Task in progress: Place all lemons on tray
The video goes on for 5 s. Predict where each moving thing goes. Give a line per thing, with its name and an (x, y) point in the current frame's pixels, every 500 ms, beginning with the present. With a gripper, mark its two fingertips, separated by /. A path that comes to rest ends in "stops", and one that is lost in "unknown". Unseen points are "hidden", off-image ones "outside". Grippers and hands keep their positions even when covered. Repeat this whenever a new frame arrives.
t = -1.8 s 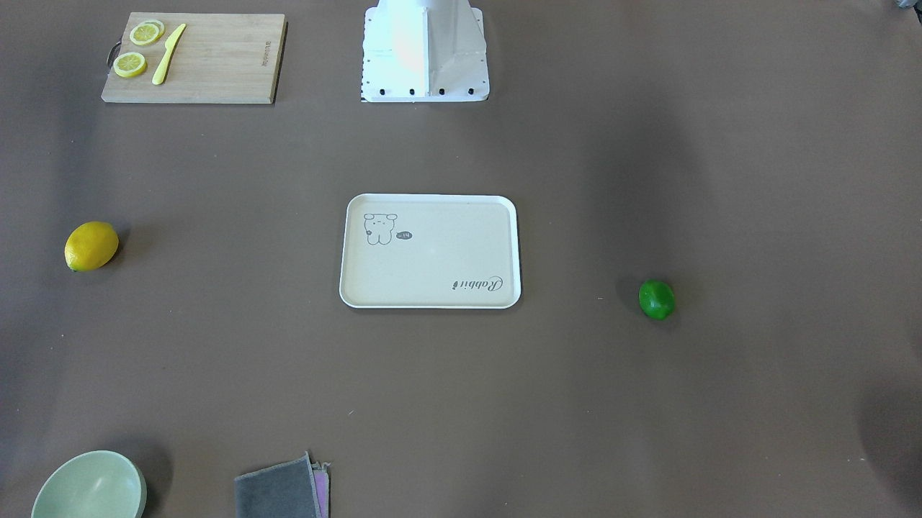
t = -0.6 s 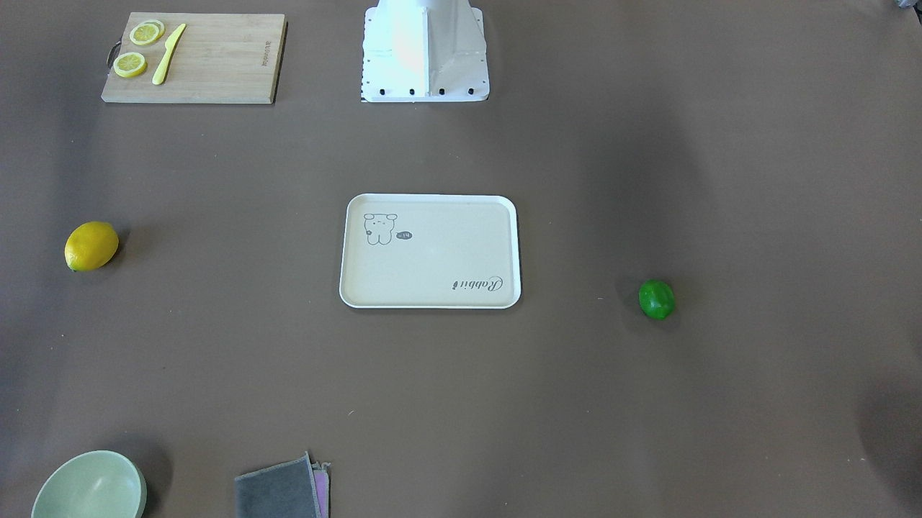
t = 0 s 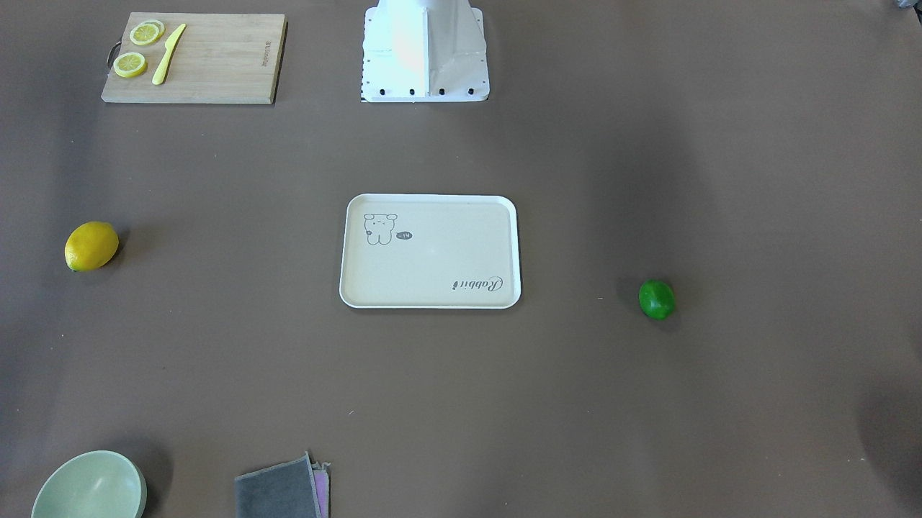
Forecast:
green lime: (657, 299) (657, 299) (657, 299) (657, 299) (657, 299) (655, 299) (648, 298) (630, 293) (579, 282) (528, 270) (486, 260)
robot's left gripper: outside outside/(914, 190) (834, 242)/(782, 222) (747, 269)/(697, 255) (685, 294)/(639, 281) (670, 299)/(625, 289) (664, 301)/(628, 292) (637, 297)/(613, 291) (543, 280)/(520, 274) (498, 262)/(471, 255) (530, 252)/(485, 238)
robot's right gripper: outside outside outside (3, 188)/outside (14, 195)/outside (15, 195)/outside (14, 196)/outside (15, 195)/outside (15, 195)/outside (17, 195)/outside (24, 198)/outside

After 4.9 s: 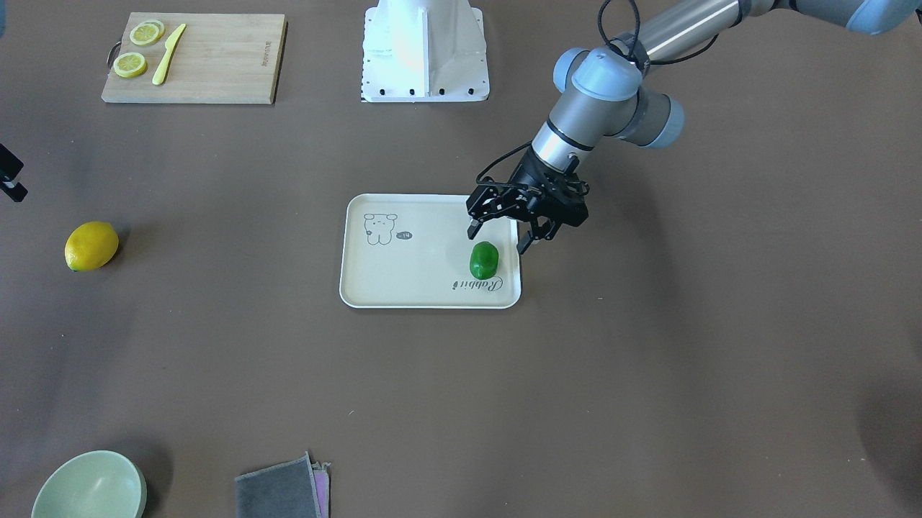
yellow lemon: (91, 246) (91, 246) (91, 246) (91, 246) (95, 247) (99, 249) (194, 246) (287, 242) (358, 238) (390, 234) (393, 232)
robot's left gripper: (516, 252)/(472, 238) (633, 257)/(584, 241) (657, 258)/(607, 241) (657, 259)/(608, 242) (657, 259)/(608, 242) (657, 258)/(608, 242) (654, 258)/(605, 242) (650, 259)/(601, 242) (648, 261)/(599, 245) (647, 262)/(598, 245) (656, 262)/(607, 246)
robot's right gripper: (21, 197)/outside (38, 201)/outside (66, 220)/(12, 214) (96, 252)/(47, 245) (120, 258)/(73, 250) (126, 260)/(90, 255) (180, 257)/(147, 256) (331, 243)/(297, 247) (403, 236)/(370, 239) (408, 238)/(361, 240) (368, 240)/(314, 238)

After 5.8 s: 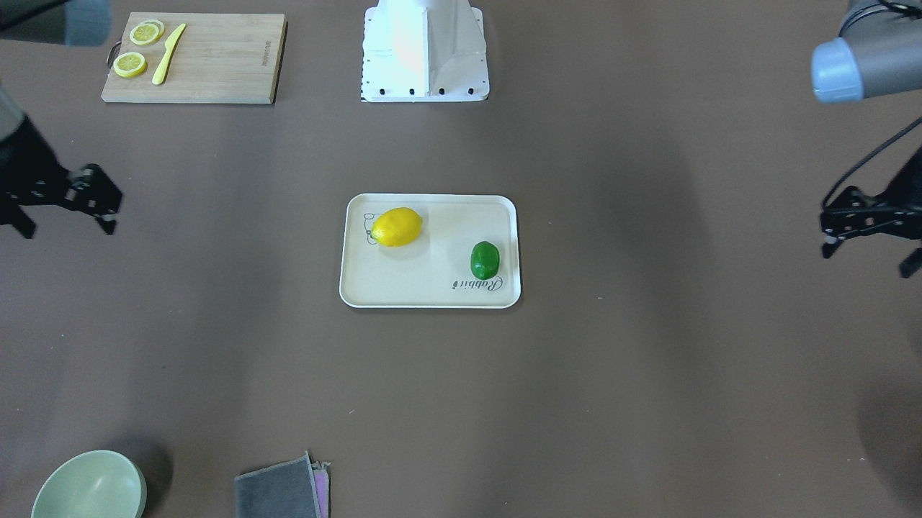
robot's left gripper: (898, 271)/(828, 253) outside outside outside outside outside stops
robot's right gripper: (110, 230)/(35, 234) outside outside outside outside outside outside outside outside outside outside

